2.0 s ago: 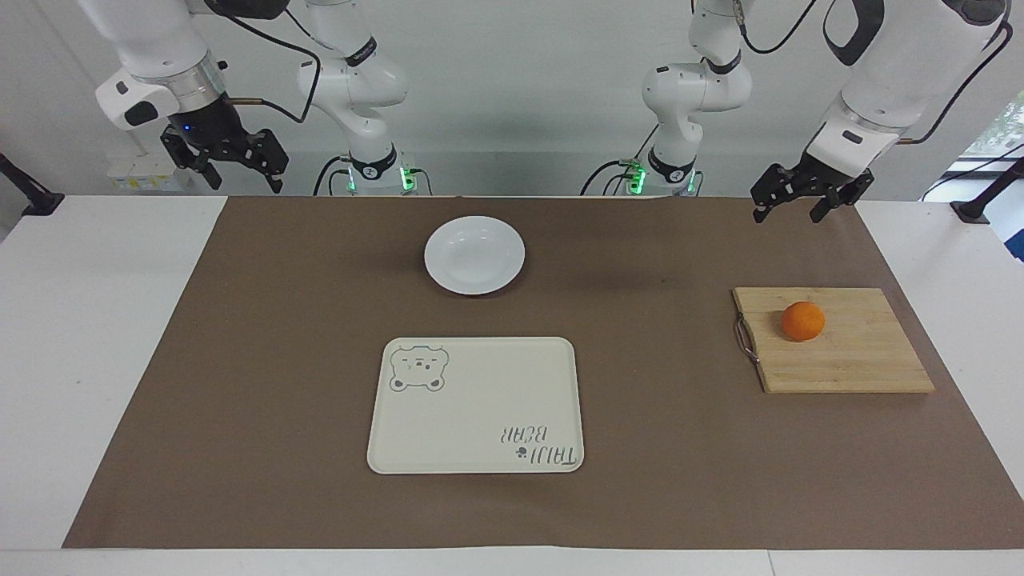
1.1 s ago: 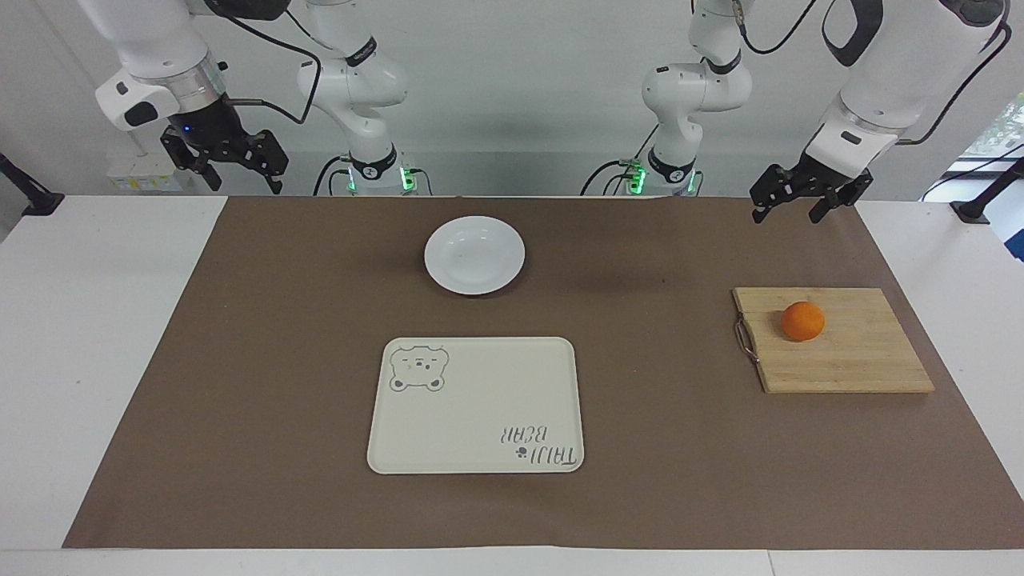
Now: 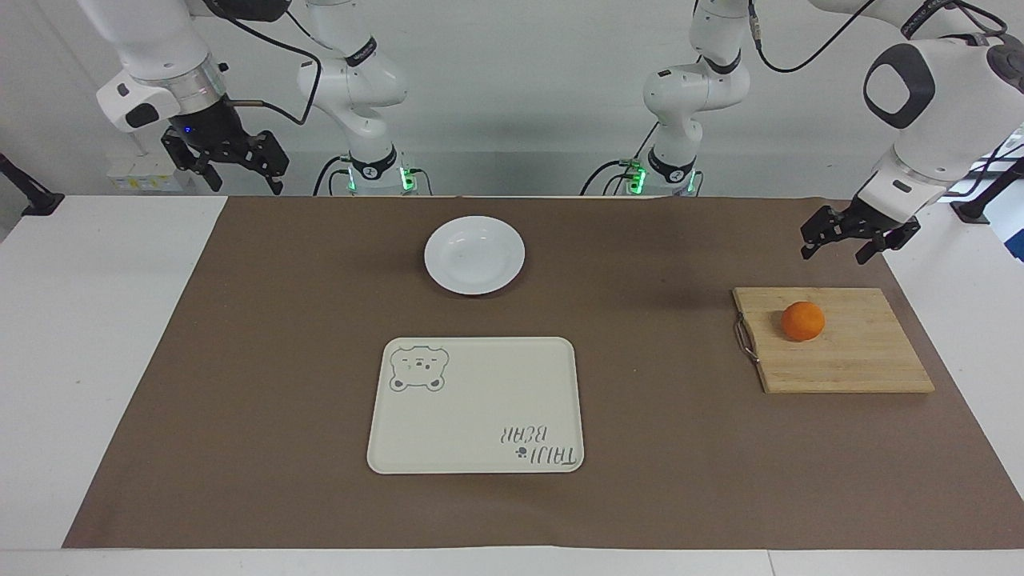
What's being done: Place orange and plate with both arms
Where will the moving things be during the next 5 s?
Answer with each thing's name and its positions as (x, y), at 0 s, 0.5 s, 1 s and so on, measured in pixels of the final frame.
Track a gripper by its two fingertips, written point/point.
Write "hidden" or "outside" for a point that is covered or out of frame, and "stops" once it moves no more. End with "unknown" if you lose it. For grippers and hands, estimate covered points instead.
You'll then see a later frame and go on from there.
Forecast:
orange: (803, 320) (803, 320) (803, 320) (803, 320) (805, 321) (819, 308) (829, 257) (786, 240) (686, 233) (598, 235) (515, 243)
robot's left gripper: (810, 255)/(862, 258) (808, 275)/(856, 278) (804, 312)/(849, 314) (786, 324)/(828, 326) (788, 327)/(822, 330) (806, 319)/(843, 323) (816, 260)/(857, 264) (767, 243)/(809, 245) (665, 237)/(705, 238) (573, 241)/(610, 240) (493, 251)/(527, 249)

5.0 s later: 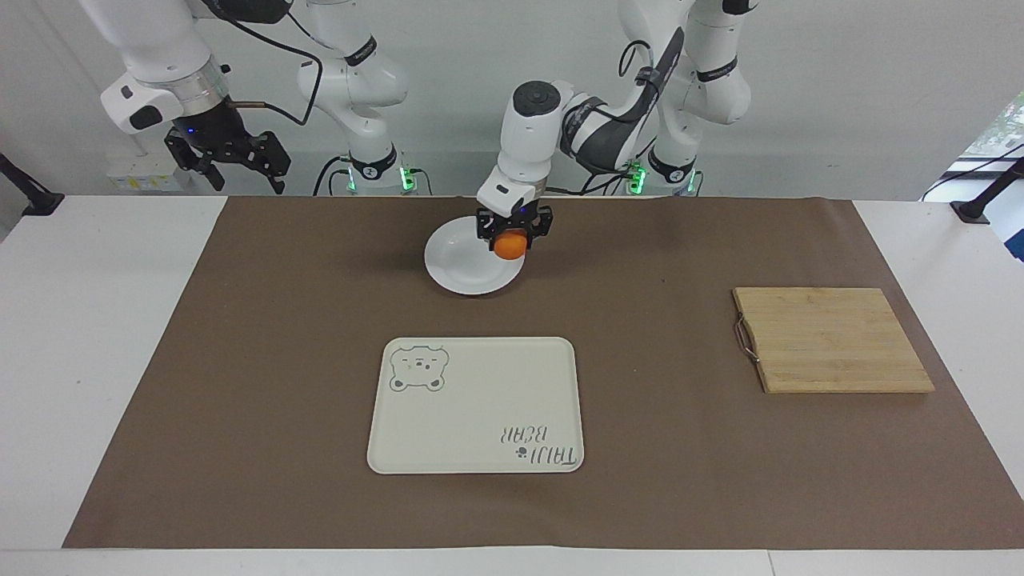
orange: (510, 243) (472, 257) (466, 258) (466, 258) (466, 258) (466, 258) (466, 258) (466, 258) (466, 258) (470, 256) (479, 255)
robot's left gripper: (489, 252)/(523, 250) (451, 267)/(482, 265) (456, 264)/(495, 259) (507, 260)/(551, 256) (629, 268)/(679, 268) (750, 260)/(802, 261) (756, 231)/(808, 231) (757, 217)/(809, 217) stops
robot's right gripper: (222, 185)/(279, 189) (222, 185)/(279, 189) (227, 187)/(282, 190) (273, 226)/(323, 219) (335, 257)/(373, 242) (375, 268)/(405, 249) (411, 274)/(434, 252) (417, 267)/(440, 247) (424, 259)/(444, 240) (442, 251)/(446, 247) (447, 252)/(448, 251)

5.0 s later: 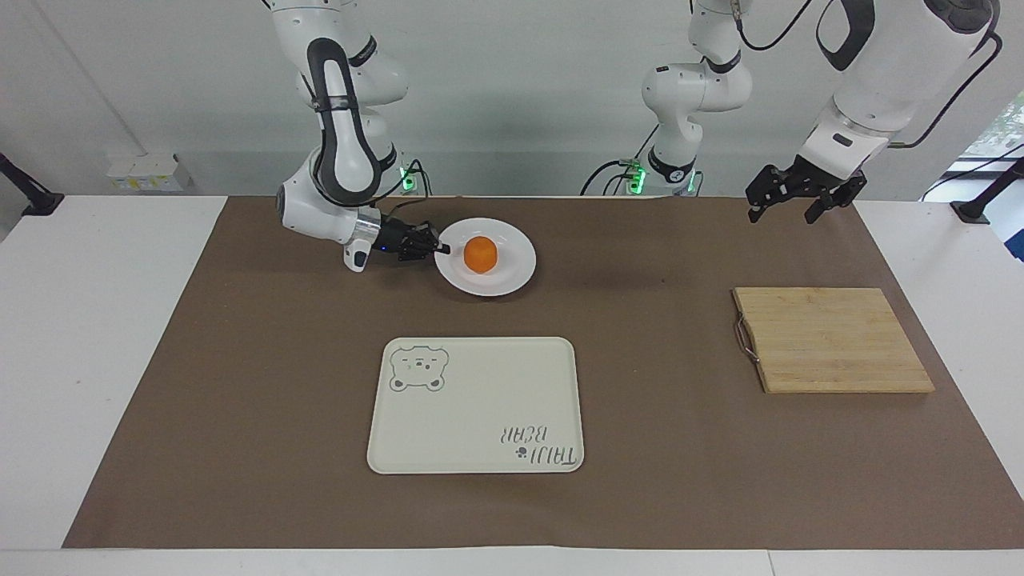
orange: (480, 254) (486, 267) (490, 296) (489, 333) (480, 370) (480, 376) stops
white plate: (485, 258) (492, 270) (497, 297) (495, 332) (487, 367) (486, 374) stops
robot's right gripper: (448, 252)/(449, 251) (454, 261)/(455, 260) (456, 287)/(457, 287) (456, 318)/(457, 318) (444, 354)/(445, 353) (445, 355)/(446, 355) (438, 359)/(444, 357) (409, 363)/(440, 357) (359, 347)/(404, 341) (316, 303)/(366, 298) (258, 264)/(311, 263)

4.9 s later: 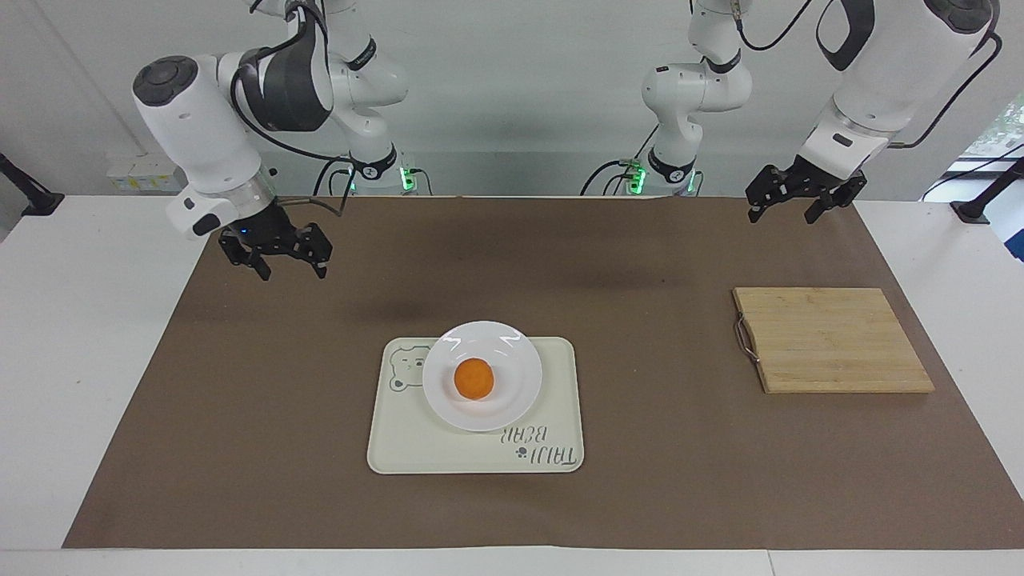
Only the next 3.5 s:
robot's right gripper: (268, 275)/(320, 274) (245, 218)/(301, 218) (230, 171)/(291, 173) (233, 173)/(293, 175) (231, 170)/(292, 171) (235, 172)/(294, 172) (240, 169)/(299, 169) (232, 172)/(292, 174)

